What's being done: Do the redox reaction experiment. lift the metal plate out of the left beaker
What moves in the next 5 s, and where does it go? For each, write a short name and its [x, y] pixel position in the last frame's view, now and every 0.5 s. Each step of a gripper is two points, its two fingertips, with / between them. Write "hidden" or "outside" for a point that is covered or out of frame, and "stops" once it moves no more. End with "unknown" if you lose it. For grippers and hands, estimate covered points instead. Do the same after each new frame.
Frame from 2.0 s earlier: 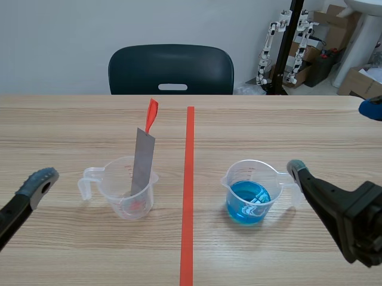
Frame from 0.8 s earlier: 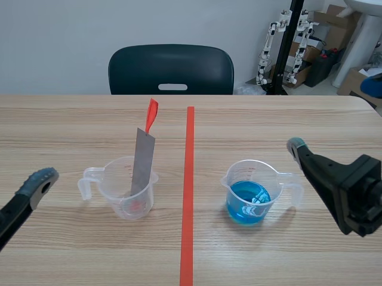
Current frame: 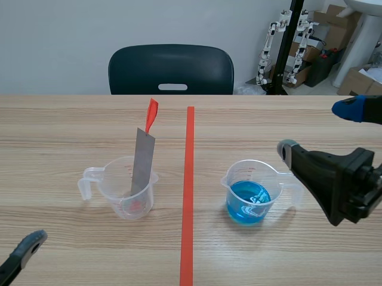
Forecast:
robot's left gripper: outside/[24, 222] outside outside outside [1, 251]/[47, 272] [3, 251]/[49, 271] stops
robot's right gripper: [287, 147]/[337, 111] [243, 156]/[289, 122] [224, 140]/[266, 118] [202, 122]/[246, 103] [173, 129]/[217, 111] [160, 129]/[203, 115] [133, 135]/[178, 120] [140, 133]/[178, 123] [145, 134]/[174, 127] [135, 136]/[164, 130] [144, 139]/[162, 136]

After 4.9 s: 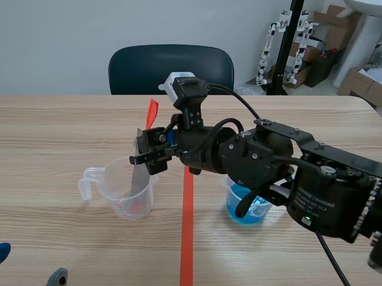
metal plate with red tag: [142, 165] [141, 167] [139, 168] [140, 168] [141, 168] [140, 168] [140, 168] [133, 164] [125, 158] [112, 150] [96, 129]
robot's right gripper: [143, 140]/[163, 136] [152, 133]/[156, 132] [149, 133]/[150, 132] [147, 133]/[148, 132] [132, 145]/[163, 132] [132, 154]/[162, 143] [142, 147]/[157, 141] [147, 143]/[148, 143] [135, 147]/[136, 146] [105, 127]/[106, 127] [82, 117]/[82, 116]

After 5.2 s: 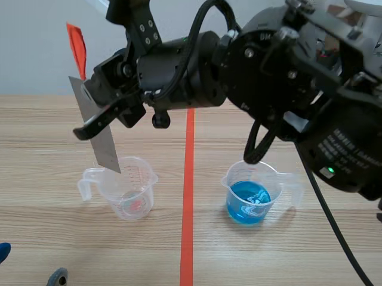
metal plate with red tag: [94, 119] [82, 96] [100, 103] [109, 94] [103, 97] stops
robot's right gripper: [94, 82]/[95, 82] [81, 55]/[81, 55] [98, 62]/[99, 61] [107, 55]/[108, 55] [102, 56]/[102, 56] stops

